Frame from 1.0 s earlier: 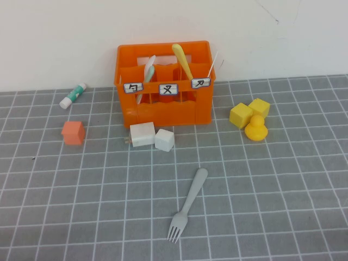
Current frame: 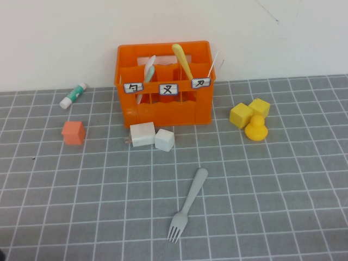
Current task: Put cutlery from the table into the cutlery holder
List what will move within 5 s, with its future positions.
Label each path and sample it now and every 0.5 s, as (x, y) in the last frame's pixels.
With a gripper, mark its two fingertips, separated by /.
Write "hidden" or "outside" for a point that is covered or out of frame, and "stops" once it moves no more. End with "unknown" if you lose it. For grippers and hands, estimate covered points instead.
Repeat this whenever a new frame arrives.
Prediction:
grey plastic fork: (188, 206) (188, 206) (188, 206) (188, 206) (188, 206) (188, 206) (188, 206) (183, 198) (183, 158) (172, 123) (160, 65)
robot's left gripper: outside outside (2, 225)/(2, 225) (31, 196)/(31, 196) (117, 182)/(117, 182) (165, 179)/(177, 191) (184, 189)/(196, 201) (189, 188)/(196, 193) (192, 145)/(198, 149) (175, 110)/(182, 115) (140, 17)/(148, 19)

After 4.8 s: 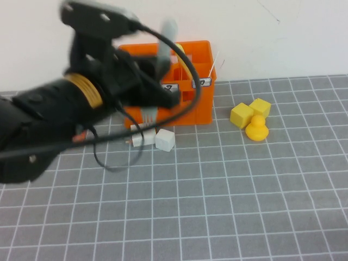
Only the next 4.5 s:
grey plastic fork: (159, 74) (160, 55) (161, 37) (164, 64) (164, 77) stops
yellow plastic utensil: (186, 69) (186, 69) (186, 69) (187, 69) (186, 80) (186, 84) stops
robot's left gripper: (157, 59)/(165, 61) (145, 20)/(152, 21) (157, 19)/(164, 20) (159, 42)/(169, 44) (150, 18)/(156, 19) (103, 68)/(103, 68) (24, 177)/(24, 177) outside outside outside

